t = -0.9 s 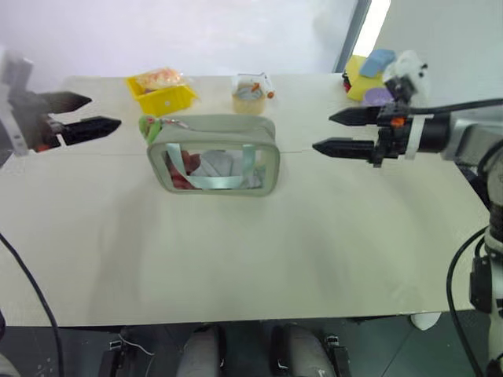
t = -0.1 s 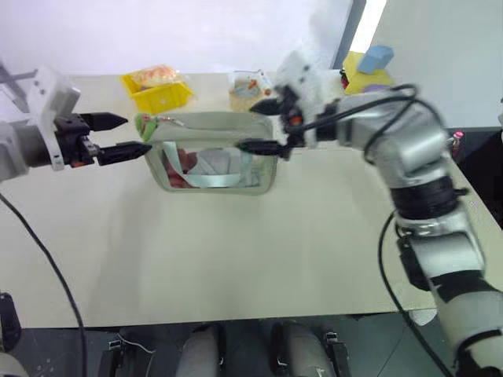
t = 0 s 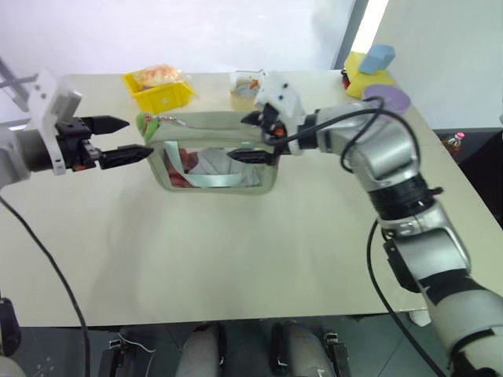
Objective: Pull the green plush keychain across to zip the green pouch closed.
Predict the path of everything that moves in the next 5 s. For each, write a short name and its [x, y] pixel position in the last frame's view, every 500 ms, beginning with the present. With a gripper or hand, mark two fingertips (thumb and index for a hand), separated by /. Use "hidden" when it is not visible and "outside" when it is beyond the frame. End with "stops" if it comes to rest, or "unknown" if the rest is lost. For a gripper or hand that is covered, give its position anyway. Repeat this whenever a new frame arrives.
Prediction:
green zip pouch with clear window: [211, 153] [211, 153] [216, 161] [220, 168] [224, 176] [221, 174] stops
green plush keychain: [149, 126] [150, 127] [152, 135] [153, 144] [154, 151] [171, 147] [187, 143] [198, 138] [207, 134] stops
left gripper: [130, 123]/[154, 150] [118, 126]/[146, 151] [115, 124]/[143, 149] [111, 122]/[139, 146] [115, 124]/[141, 148] [146, 126]/[162, 144] [176, 129]/[183, 140] [167, 113]/[181, 133] [132, 107]/[155, 136] [147, 137]/[160, 152] [156, 156]/[165, 162]
right gripper: [240, 120]/[226, 154] [241, 137]/[233, 149] [252, 146]/[245, 159] [262, 154]/[258, 169] [273, 163]/[266, 174] [269, 158]/[262, 168] [264, 153]/[258, 163] [261, 152]/[256, 161] [262, 153]/[256, 162] [261, 153]/[256, 163] [252, 151]/[246, 167]
human hand: outside outside outside outside outside outside [490, 148]/[482, 150] [468, 143]/[459, 146] [448, 141]/[440, 145] outside outside

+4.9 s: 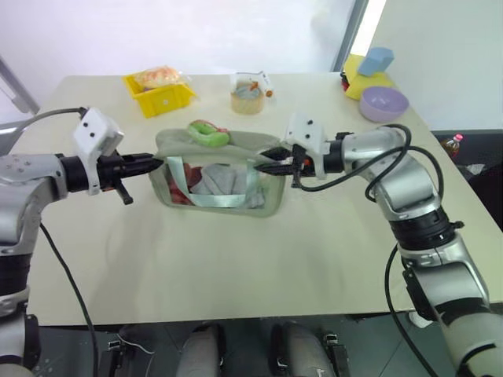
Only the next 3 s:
green zip pouch with clear window: [217, 173] [220, 174] [222, 175] [224, 173] stops
green plush keychain: [208, 134] [213, 139] [226, 128] [295, 121] [322, 152] [304, 189] [301, 183]
left gripper: [156, 156]/[164, 162] [158, 158]/[167, 165] [159, 159]/[168, 166] [162, 163]/[171, 169] [164, 167]/[173, 173] [160, 163]/[171, 174] [139, 142]/[163, 170]
right gripper: [259, 153]/[253, 167] [223, 143]/[218, 167] [221, 127]/[217, 142] [291, 118]/[288, 122] [319, 147]/[317, 151] [304, 177]/[299, 188] [318, 136]/[302, 167]
human hand: outside [448, 141]/[440, 145] [450, 144]/[441, 146] outside outside [462, 154]/[453, 159] outside

